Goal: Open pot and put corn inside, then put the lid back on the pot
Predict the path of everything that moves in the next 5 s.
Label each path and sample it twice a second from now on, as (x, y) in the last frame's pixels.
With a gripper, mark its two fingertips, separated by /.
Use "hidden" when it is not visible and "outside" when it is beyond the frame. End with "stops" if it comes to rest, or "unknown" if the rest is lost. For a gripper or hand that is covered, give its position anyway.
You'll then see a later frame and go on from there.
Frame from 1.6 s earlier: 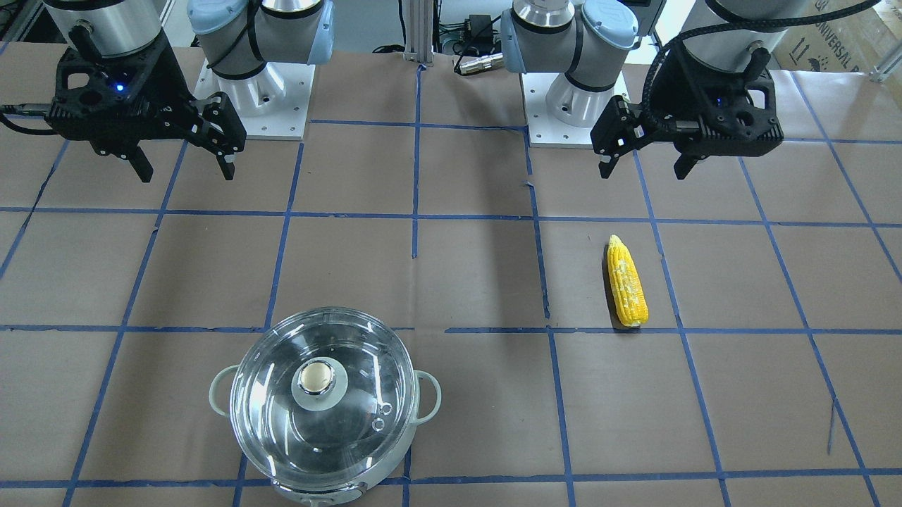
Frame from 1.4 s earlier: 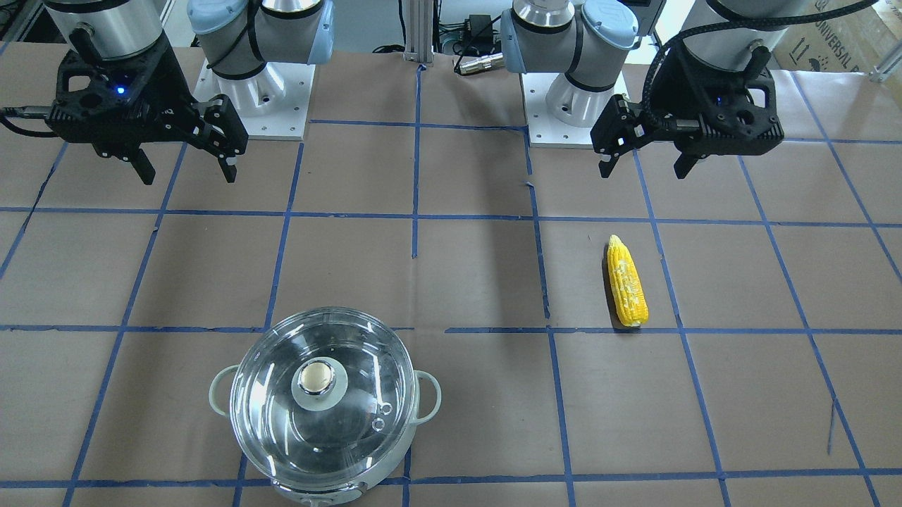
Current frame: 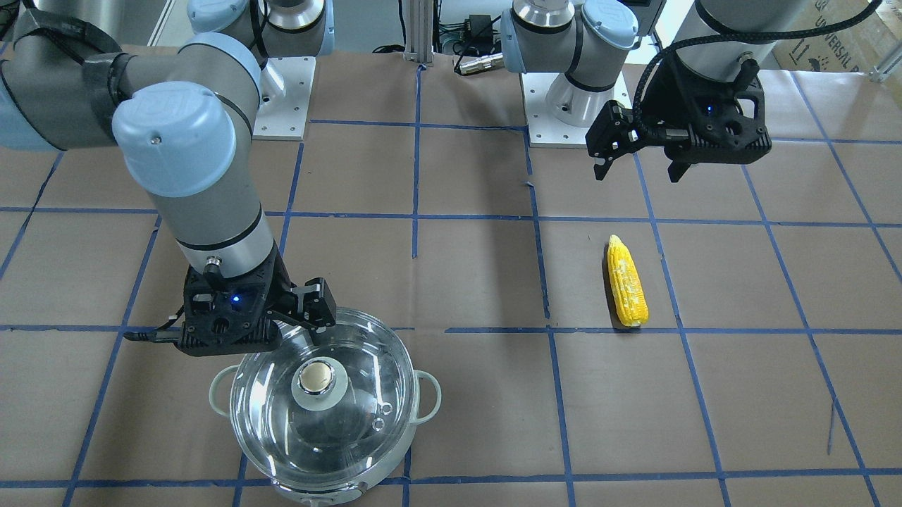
glass pot lid with knob: (323, 399) (323, 399) (323, 399) (323, 399) (323, 399) (321, 402) (315, 394) (295, 350) (260, 297) (217, 237) (214, 225)
robot's left gripper: (668, 177)/(600, 176) (670, 183)/(603, 182) (670, 184)/(603, 183) (671, 184)/(603, 183) (671, 184)/(603, 183) (671, 185)/(603, 184) (671, 187)/(603, 185) (669, 222)/(605, 217) (673, 265)/(620, 262) (651, 288)/(604, 286) (645, 299)/(606, 298)
robot's right gripper: (315, 339)/(247, 345) (327, 361)/(259, 366) (337, 379)/(271, 383) (345, 377)/(283, 380) (348, 374)/(296, 377) (340, 379)/(303, 381) (334, 382)/(298, 384) (315, 341)/(277, 342) (276, 277)/(235, 276) (230, 216)/(188, 213) (230, 189)/(189, 186)

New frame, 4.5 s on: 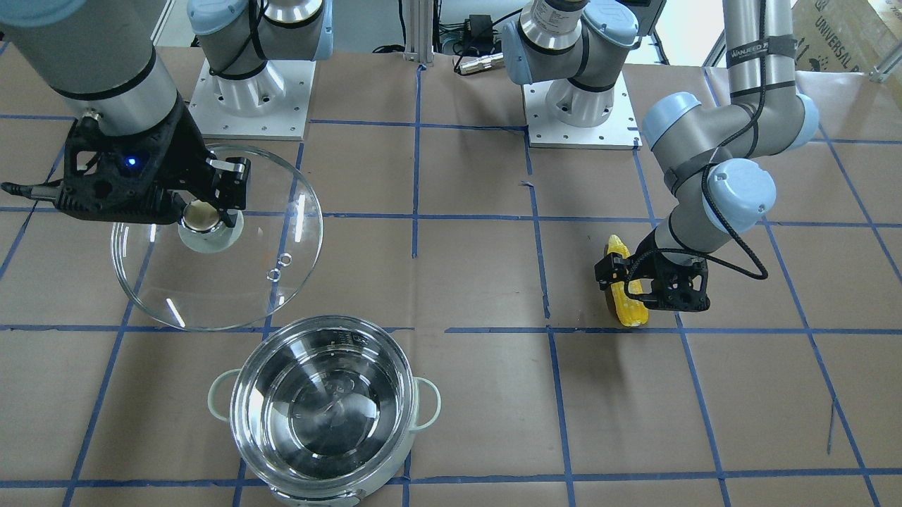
glass pot lid with knob: (217, 238) (214, 226) (211, 214) (209, 214) (208, 213) (206, 213) (206, 213) (207, 213) (210, 221) (224, 260) (254, 313)
yellow corn cob: (626, 282) (624, 281) (622, 280) (547, 318) (471, 357) (401, 392) (384, 399) (366, 406) (352, 411) stops
robot's left gripper: (652, 287)/(605, 285) (646, 298)/(605, 297) (633, 298)/(612, 299) (604, 316)/(588, 317) (534, 360)/(516, 361) (411, 401)/(390, 403) (358, 422)/(337, 423) (360, 424)/(327, 425) (400, 417)/(330, 419) (484, 382)/(410, 384) (597, 288)/(527, 288)
robot's right gripper: (231, 220)/(189, 217) (229, 188)/(188, 186) (227, 193)/(186, 191) (218, 192)/(178, 189) (219, 191)/(178, 188) (220, 191)/(180, 188) (221, 191)/(180, 188) (221, 191)/(181, 188) (222, 192)/(182, 190) (235, 231)/(195, 230) (280, 303)/(239, 303)

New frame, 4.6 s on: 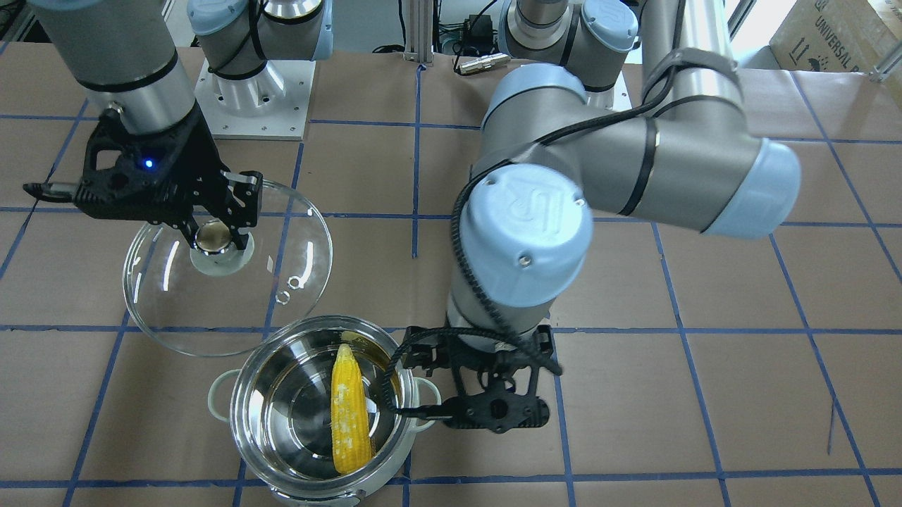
glass pot lid with knob: (227, 268) (261, 324) (296, 381) (309, 402) (314, 407) stops
robot's left gripper: (507, 366)/(434, 368) (619, 266)/(550, 265) (659, 198)/(590, 198) (673, 192)/(603, 192) stops
robot's right gripper: (243, 246)/(203, 245) (288, 316)/(248, 317) (316, 367)/(277, 370) (326, 389)/(288, 392) (333, 397)/(295, 400) (333, 400)/(296, 403) (332, 397)/(294, 400) (333, 391)/(295, 394) stops

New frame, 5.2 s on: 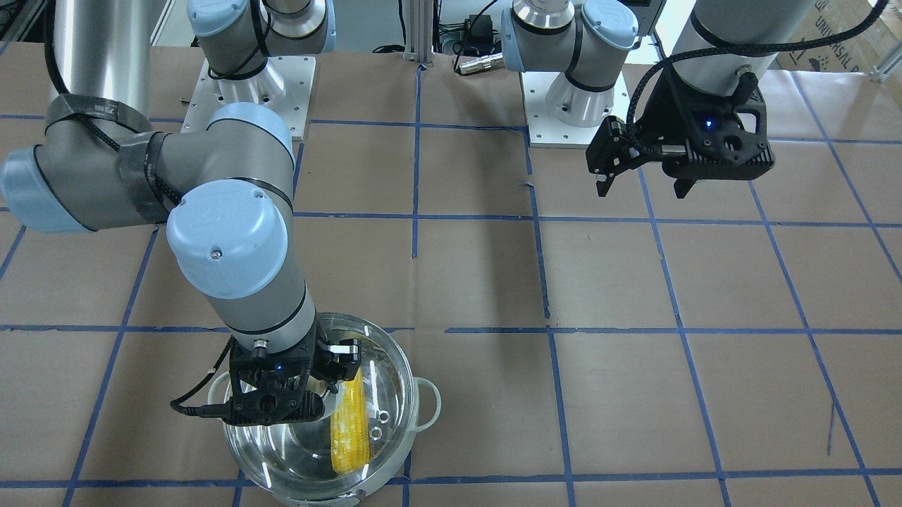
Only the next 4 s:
robot's right gripper: (333, 384)/(296, 387) (333, 382)/(296, 385) (340, 377)/(285, 383) (343, 377)/(273, 385) (303, 332)/(228, 338) (246, 236)/(174, 237) (250, 202)/(180, 202) (255, 164)/(187, 164) (239, 186)/(165, 186)

